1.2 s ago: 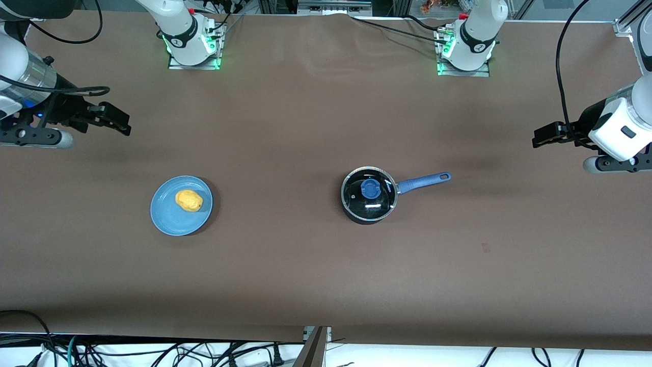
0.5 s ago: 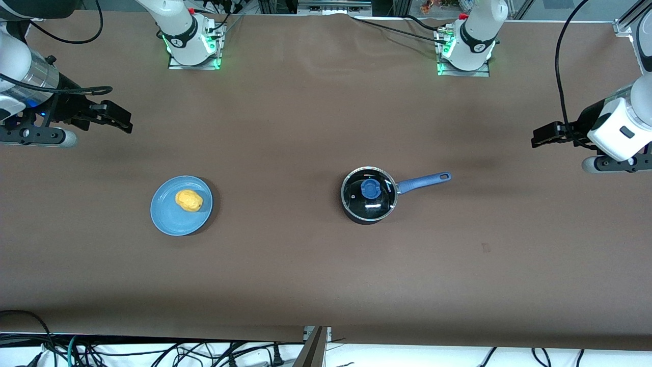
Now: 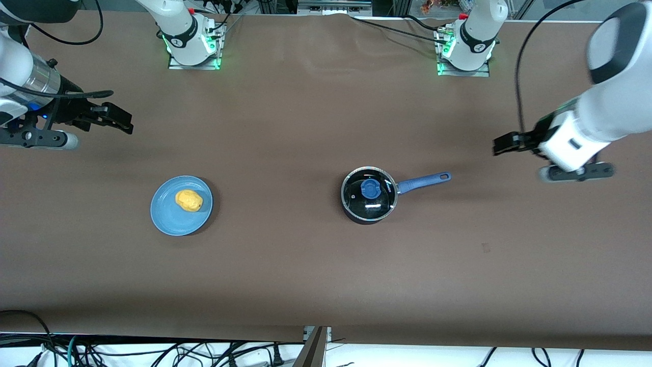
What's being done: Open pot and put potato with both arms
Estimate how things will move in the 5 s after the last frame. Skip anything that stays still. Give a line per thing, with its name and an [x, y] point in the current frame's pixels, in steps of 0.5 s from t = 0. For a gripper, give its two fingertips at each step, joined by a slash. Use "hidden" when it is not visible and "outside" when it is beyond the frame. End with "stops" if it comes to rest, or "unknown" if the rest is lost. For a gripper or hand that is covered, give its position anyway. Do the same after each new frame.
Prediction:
yellow potato: [188, 201] [188, 201] [188, 201] [188, 201] [188, 201] [188, 201] [187, 200] [186, 199] [216, 194] [263, 193] [313, 193]
glass lid with blue knob: [369, 194] [369, 194] [369, 194] [369, 194] [369, 194] [369, 194] [369, 194] [369, 194] [369, 194] [409, 201] [461, 212]
robot's left gripper: [493, 152]/[529, 150] [423, 177]/[455, 172] [380, 182]/[409, 175] [360, 182]/[389, 177] [357, 184]/[386, 181] [353, 186]/[381, 183] [355, 188]/[382, 185] [358, 189]/[379, 187] [359, 189]/[378, 188] [368, 195]/[387, 193] [422, 208]/[442, 208]
robot's right gripper: [90, 128]/[129, 130] [95, 134]/[133, 136] [106, 146]/[143, 148] [154, 189]/[186, 188] [171, 211]/[199, 201] [178, 211]/[202, 199] [178, 209]/[196, 201] [179, 206]/[197, 201] [207, 201]/[226, 201] [270, 188]/[288, 194] [327, 182]/[343, 190]

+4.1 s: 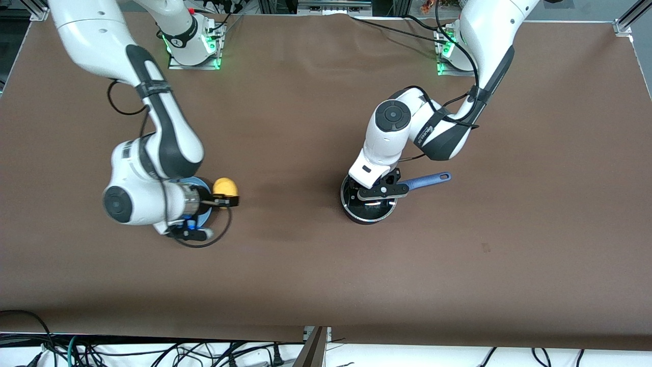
yellow potato: [225, 193] [275, 193] [324, 193] [367, 193] [377, 194] [381, 199] stops
glass lid with blue knob: [369, 194] [421, 204] [473, 214] [521, 221] [547, 214] stops
robot's left gripper: [359, 190]/[378, 188] [374, 197]/[394, 195] [442, 212]/[463, 213] [523, 216]/[544, 221] [549, 207]/[568, 213] [550, 210]/[568, 216] [546, 208]/[572, 218] [545, 194]/[575, 200] [537, 160]/[574, 161] [548, 141]/[587, 140] [544, 141]/[584, 140]
robot's right gripper: [219, 197]/[237, 199] [284, 189]/[301, 196] [337, 180]/[353, 189] [350, 176]/[372, 186] [300, 195]/[327, 203] [186, 174]/[220, 181] [114, 126]/[150, 129] [95, 122]/[133, 122] [84, 126]/[124, 127] [84, 132]/[125, 133] [78, 139]/[115, 142]

